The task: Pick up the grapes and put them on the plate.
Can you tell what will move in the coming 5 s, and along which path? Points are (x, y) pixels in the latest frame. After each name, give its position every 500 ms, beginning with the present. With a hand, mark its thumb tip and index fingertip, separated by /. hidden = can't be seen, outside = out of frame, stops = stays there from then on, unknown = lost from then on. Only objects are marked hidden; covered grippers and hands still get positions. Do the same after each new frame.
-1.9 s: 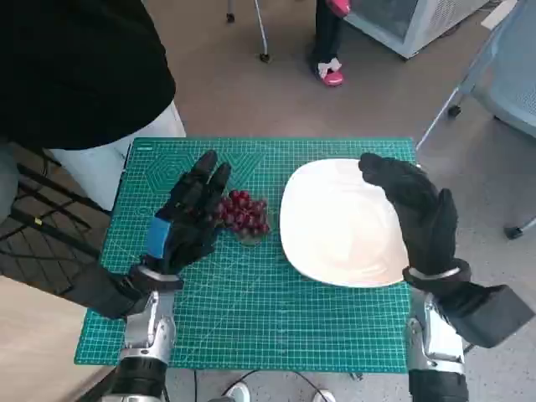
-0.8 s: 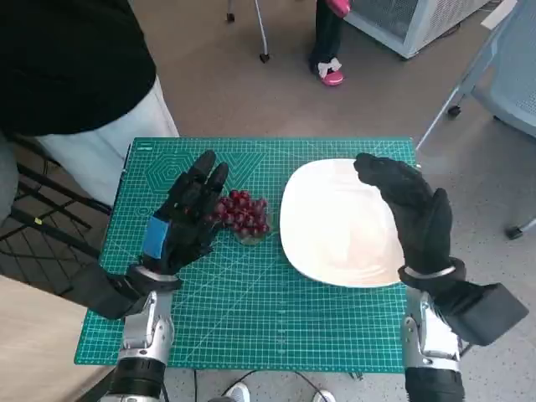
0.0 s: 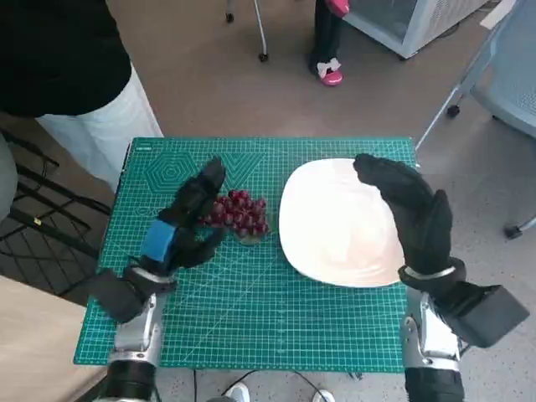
left black-gloved robot hand: (222, 232)/(216, 159) (215, 240)/(220, 167) (209, 249)/(224, 176) (212, 245)/(227, 172) (219, 239)/(233, 169) (222, 234)/(237, 170) (224, 231)/(236, 173) (227, 229)/(241, 176) (229, 229)/(246, 179) (230, 229)/(248, 179) (231, 228)/(251, 182)

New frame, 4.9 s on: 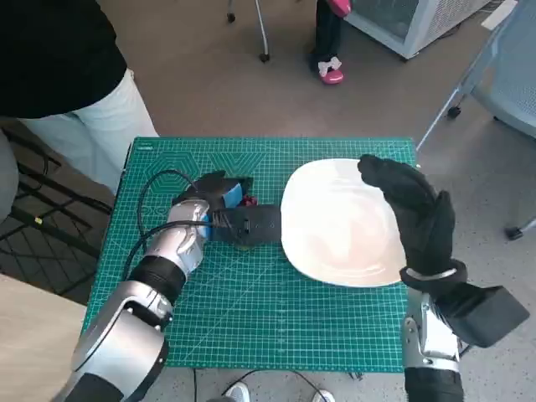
bunch of red grapes: (232, 215) (231, 216) (231, 216) (231, 215) (231, 214) (232, 213) (232, 211) (232, 194) (228, 185) (237, 189) (292, 188)
left black-gloved robot hand: (231, 229)/(250, 181) (232, 227)/(252, 185) (232, 224)/(253, 188) (232, 222)/(251, 188) (232, 221)/(251, 188) (232, 219)/(252, 185) (232, 217)/(252, 183) (228, 209)/(251, 165) (221, 205)/(247, 154) (231, 210)/(256, 159) (281, 211)/(313, 156)
right black-gloved robot hand: (445, 193)/(365, 157) (445, 193)/(365, 158) (445, 193)/(365, 158) (445, 193)/(365, 158) (445, 193)/(366, 157) (445, 193)/(366, 157) (445, 193)/(366, 157) (446, 192)/(367, 155) (446, 190)/(367, 155) (450, 189)/(371, 154) (465, 195)/(385, 155)

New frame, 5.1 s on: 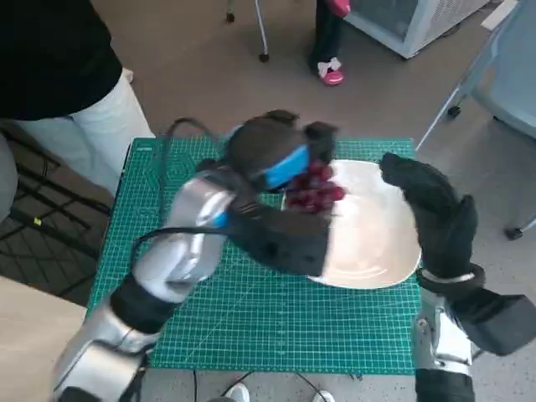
bunch of red grapes: (305, 188) (316, 196) (327, 204) (332, 212) (330, 219) stops
left black-gloved robot hand: (293, 211)/(327, 155) (311, 214)/(346, 163) (330, 217)/(365, 172) (339, 219)/(376, 182) (334, 219)/(376, 181) (325, 213)/(358, 153) (303, 207)/(311, 132) (263, 210)/(258, 136) (224, 213)/(205, 140) (224, 224)/(210, 154) (226, 224)/(212, 153)
right black-gloved robot hand: (468, 197)/(388, 156) (490, 210)/(410, 163) (513, 223)/(432, 169) (523, 229)/(443, 174) (516, 228)/(435, 175) (504, 226)/(422, 175) (486, 220)/(409, 171) (475, 212)/(398, 167) (464, 204)/(386, 162) (458, 202)/(379, 160) (461, 203)/(380, 162)

